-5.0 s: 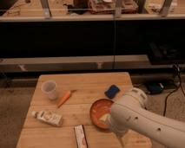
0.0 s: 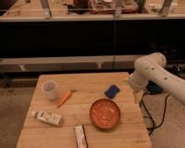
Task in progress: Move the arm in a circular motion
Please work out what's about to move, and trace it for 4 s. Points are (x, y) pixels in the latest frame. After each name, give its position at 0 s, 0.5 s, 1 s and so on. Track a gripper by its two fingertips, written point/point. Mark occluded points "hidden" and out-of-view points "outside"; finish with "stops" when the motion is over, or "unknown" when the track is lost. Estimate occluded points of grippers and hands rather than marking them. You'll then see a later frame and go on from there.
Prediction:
robot's right gripper: (135, 100)/(122, 83) (142, 100)/(128, 83) (128, 98)/(113, 83) (124, 98)/(108, 84) (118, 99)/(103, 84) (134, 109)/(119, 92) (146, 119)/(127, 101) (134, 124)/(113, 107) (113, 127)/(92, 112)

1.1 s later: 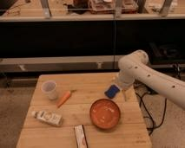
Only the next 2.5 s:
robot's right gripper: (125, 98)/(111, 82) (121, 98)/(105, 84) (120, 100)/(105, 85) (139, 112)/(123, 94) (145, 120)/(127, 102) (128, 126)/(108, 109)

